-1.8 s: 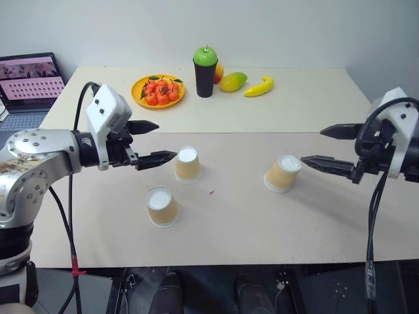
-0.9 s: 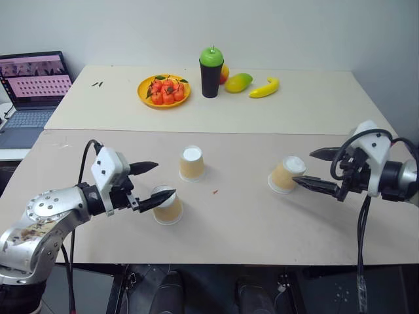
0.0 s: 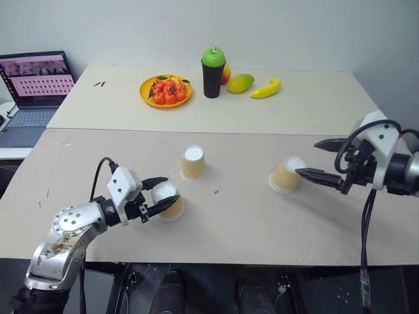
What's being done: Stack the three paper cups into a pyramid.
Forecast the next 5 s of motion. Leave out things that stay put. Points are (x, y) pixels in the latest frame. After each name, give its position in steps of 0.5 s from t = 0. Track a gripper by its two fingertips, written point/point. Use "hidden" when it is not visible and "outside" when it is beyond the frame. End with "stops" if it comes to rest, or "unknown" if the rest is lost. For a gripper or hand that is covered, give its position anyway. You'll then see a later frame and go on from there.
tan paper cup: (168, 201) (203, 175) (218, 180) (232, 186) stops
tan paper cup: (193, 164) (193, 164) (193, 164) (193, 164) (193, 164) (193, 164) (193, 164) (193, 164) (196, 164) (196, 157) (191, 175)
left gripper: (168, 179)/(180, 196) (208, 150)/(216, 171) (225, 158)/(232, 179) (243, 165)/(248, 188) (241, 139)/(250, 168) (198, 91)/(217, 116) (174, 123)/(194, 144) (182, 141)/(202, 160) (192, 144)/(212, 161) (192, 137)/(209, 152) (192, 154)/(205, 173)
right gripper: (314, 145)/(295, 170) (317, 142)/(296, 167) (320, 143)/(297, 167) (323, 143)/(298, 167) (322, 143)/(297, 167) (319, 143)/(296, 166) (306, 137)/(286, 162) (305, 137)/(287, 163) (310, 135)/(290, 160) (315, 138)/(295, 164) (329, 149)/(313, 169)

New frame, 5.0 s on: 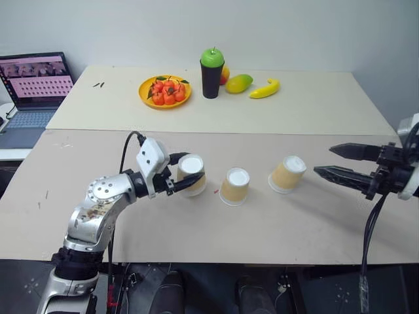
tan paper cup: (191, 175) (201, 188) (205, 188) (208, 187) (206, 186) stops
tan paper cup: (286, 175) (286, 175) (286, 175) (286, 175) (286, 175) (286, 175) (286, 175) (282, 168) (272, 151) (249, 141) (237, 155)
left gripper: (192, 154)/(205, 173) (202, 167)/(213, 186) (207, 167)/(218, 189) (209, 154)/(222, 177) (192, 129)/(206, 154) (183, 130)/(195, 158) (183, 139)/(193, 168) (180, 144)/(192, 172) (175, 152)/(188, 180) (175, 160)/(188, 186) (179, 159)/(193, 184)
right gripper: (329, 149)/(313, 169) (325, 151)/(310, 170) (329, 150)/(312, 169) (330, 147)/(312, 167) (328, 158)/(311, 175) (318, 168)/(301, 184) (305, 166)/(288, 182) (293, 152)/(277, 168) (281, 133)/(265, 153) (257, 119)/(241, 144) (242, 134)/(228, 158)

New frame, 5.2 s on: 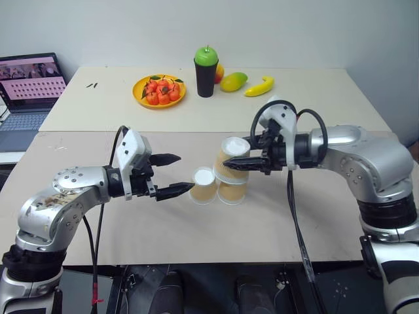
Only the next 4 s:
tan paper cup: (232, 161) (228, 161) (224, 161) (222, 162) stops
left gripper: (181, 158)/(195, 184) (181, 158)/(195, 183) (180, 157)/(195, 183) (180, 156)/(194, 182) (180, 155)/(194, 181) (181, 155)/(195, 181) (182, 155)/(195, 180) (174, 147)/(188, 172) (162, 137)/(178, 160)
right gripper: (236, 140)/(223, 164) (232, 140)/(218, 164) (228, 140)/(214, 164) (225, 141)/(211, 165) (223, 138)/(210, 162) (224, 134)/(211, 157) (225, 136)/(213, 159) (266, 135)/(254, 159) (324, 135)/(313, 158)

